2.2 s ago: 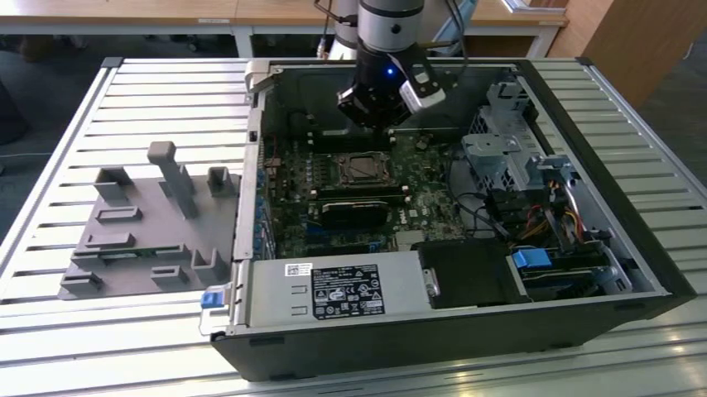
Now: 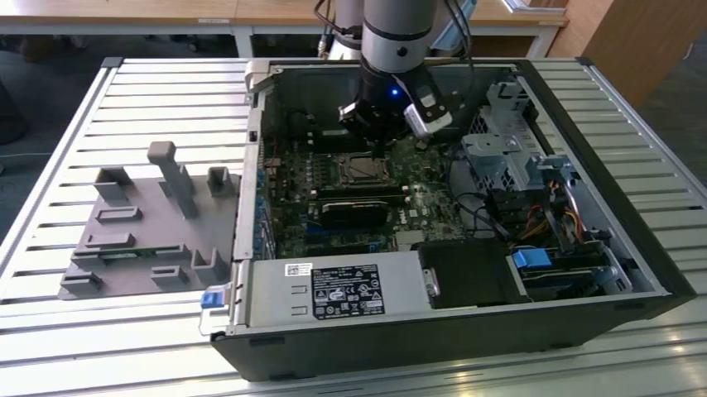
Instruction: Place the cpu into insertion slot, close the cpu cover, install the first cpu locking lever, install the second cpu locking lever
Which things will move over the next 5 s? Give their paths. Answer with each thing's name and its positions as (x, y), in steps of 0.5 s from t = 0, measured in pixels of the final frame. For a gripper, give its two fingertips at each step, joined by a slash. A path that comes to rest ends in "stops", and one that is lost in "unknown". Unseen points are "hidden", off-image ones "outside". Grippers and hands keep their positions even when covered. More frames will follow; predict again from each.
gripper: (384, 173)/(383, 174) (384, 177)/(383, 177) (384, 180)/(383, 180) (385, 185)/(384, 185) (385, 188)/(384, 188) (379, 190)/(378, 191) (373, 193)/(372, 194) (367, 196)/(366, 196) (365, 199)/(364, 199) stops

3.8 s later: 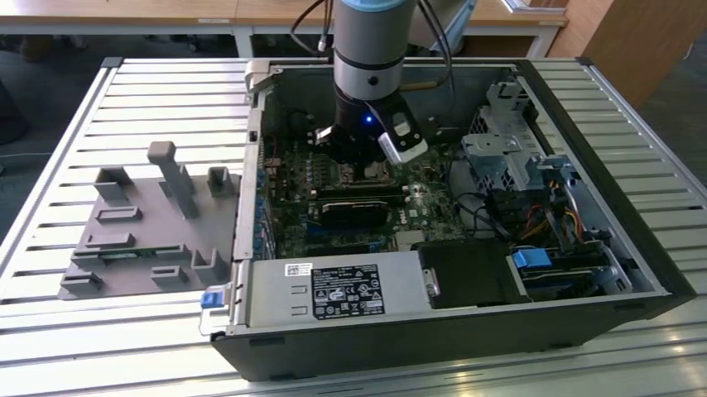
gripper: (366, 197)/(364, 197) (365, 200)/(364, 200) (364, 201)/(363, 201) (361, 201)/(359, 201) (359, 204)/(358, 204) (358, 205)/(357, 205) (357, 204)/(356, 204) (357, 206)/(356, 206) (354, 208)/(353, 208) stops

